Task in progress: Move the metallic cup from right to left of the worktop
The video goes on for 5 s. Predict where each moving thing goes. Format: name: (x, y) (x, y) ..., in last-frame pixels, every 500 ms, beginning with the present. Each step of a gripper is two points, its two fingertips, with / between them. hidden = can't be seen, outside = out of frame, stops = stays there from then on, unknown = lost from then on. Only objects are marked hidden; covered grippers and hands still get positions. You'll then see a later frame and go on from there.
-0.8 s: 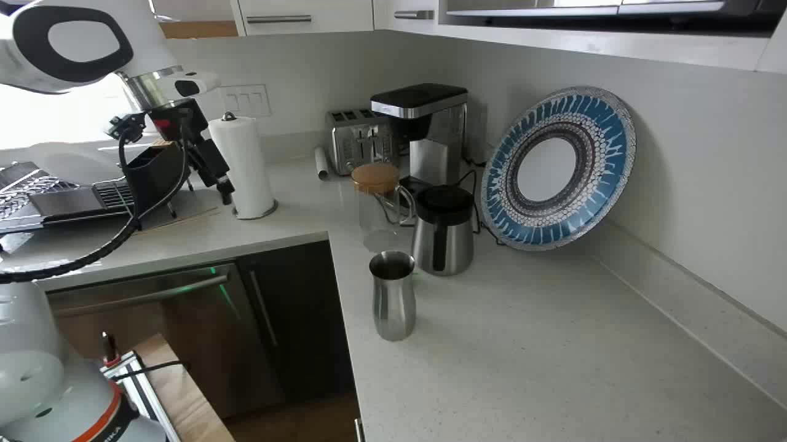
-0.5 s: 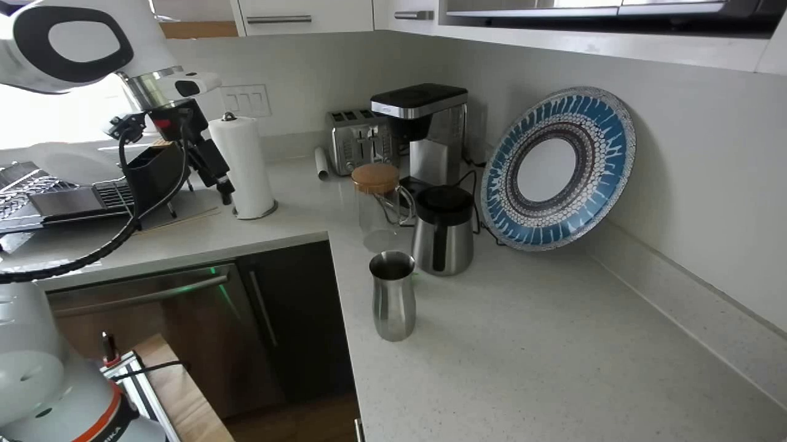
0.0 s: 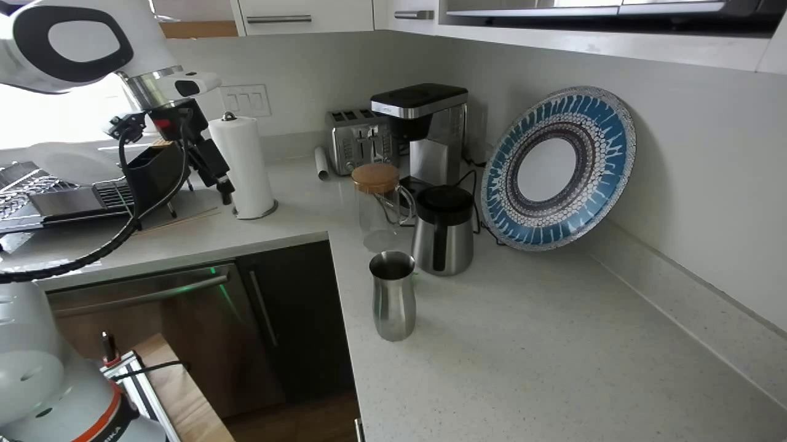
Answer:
gripper: (233, 194)/(216, 187) (233, 194)/(216, 187) (233, 194)/(216, 187) (271, 199)/(261, 187) (328, 228)/(303, 208) (350, 239)/(321, 217) (362, 242)/(329, 225) (376, 269)/(341, 252) (386, 278)/(351, 265) (385, 275)/(371, 271) (385, 273)/(383, 272)

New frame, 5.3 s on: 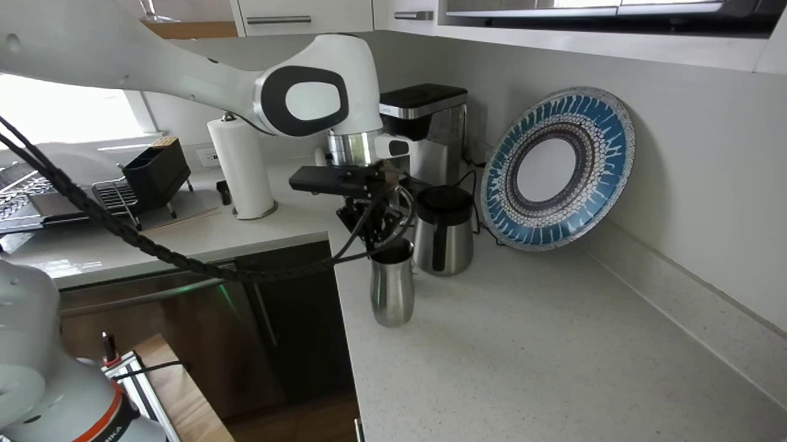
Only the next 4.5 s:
metallic cup: (391, 282) (336, 246) (327, 222) (322, 199) (316, 177) (327, 156) (326, 160) (323, 174) (327, 179) (327, 181)
gripper: (378, 260)/(376, 259) (320, 226)/(318, 226) (291, 211)/(288, 211) (285, 200)/(282, 201) (297, 163)/(295, 164) (312, 143)/(311, 144) (312, 148)/(310, 149) (311, 162)/(309, 163) (315, 166)/(313, 166) (318, 169)/(314, 171)

